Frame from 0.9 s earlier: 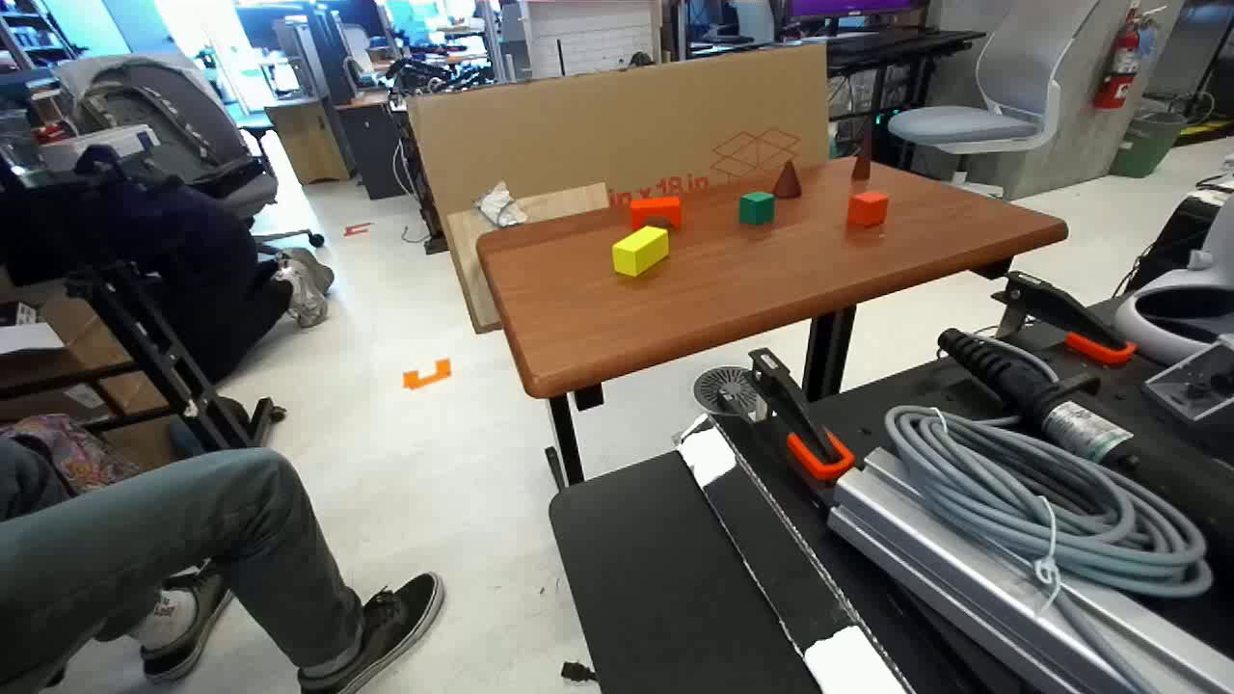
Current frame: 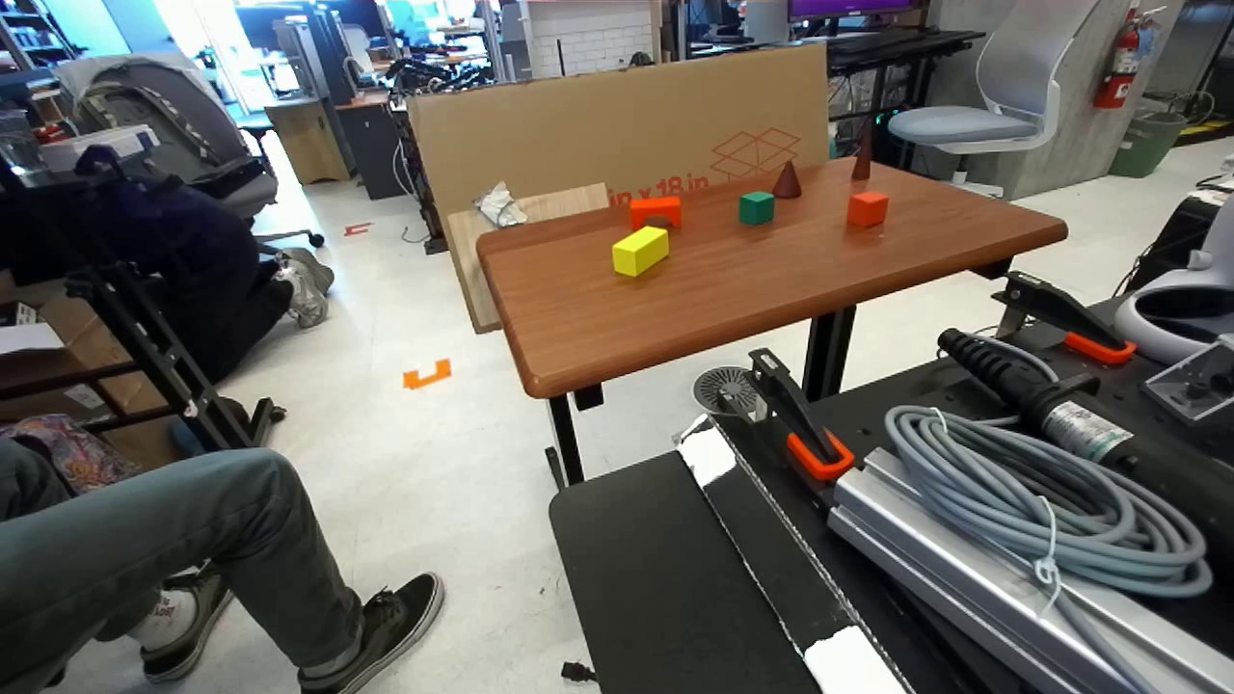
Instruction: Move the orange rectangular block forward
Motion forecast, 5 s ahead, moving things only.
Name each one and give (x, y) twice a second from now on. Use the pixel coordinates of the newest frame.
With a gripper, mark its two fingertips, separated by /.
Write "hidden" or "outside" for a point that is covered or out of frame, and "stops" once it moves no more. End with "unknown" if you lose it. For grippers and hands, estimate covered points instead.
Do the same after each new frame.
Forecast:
orange arch block: (656, 214) (656, 214) (656, 214) (656, 214) (656, 214) (656, 214) (657, 214) (661, 212) (662, 208) (667, 204) (716, 197)
gripper: outside outside (837, 41)/(748, 60) (711, 128)/(627, 137) (684, 160)/(607, 168) (684, 178)/(613, 185) (680, 201)/(610, 208) (694, 197)/(625, 207) (696, 209)/(631, 219) (691, 210)/(644, 218) (741, 199)/(691, 209)

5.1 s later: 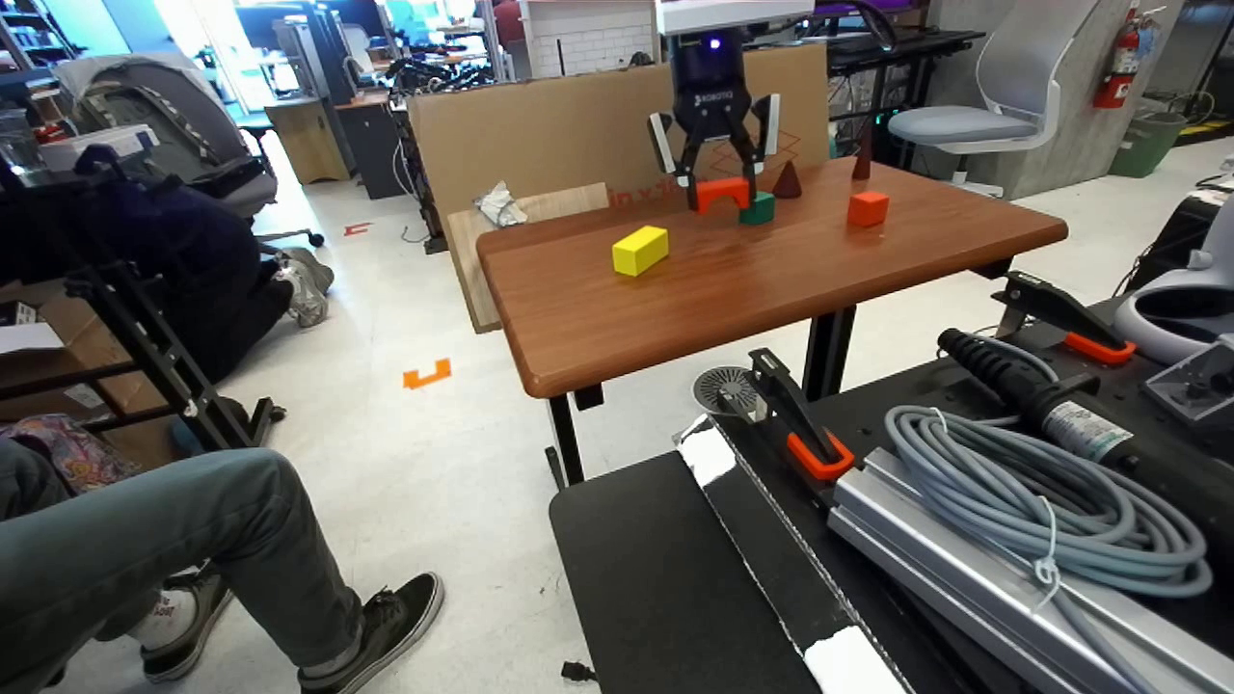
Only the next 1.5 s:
orange arch block: (723, 197) (775, 220) (796, 233) (795, 237)
gripper: (749, 201)/(699, 211) (801, 222)/(750, 236) (823, 233)/(773, 251) (829, 221)/(758, 246)

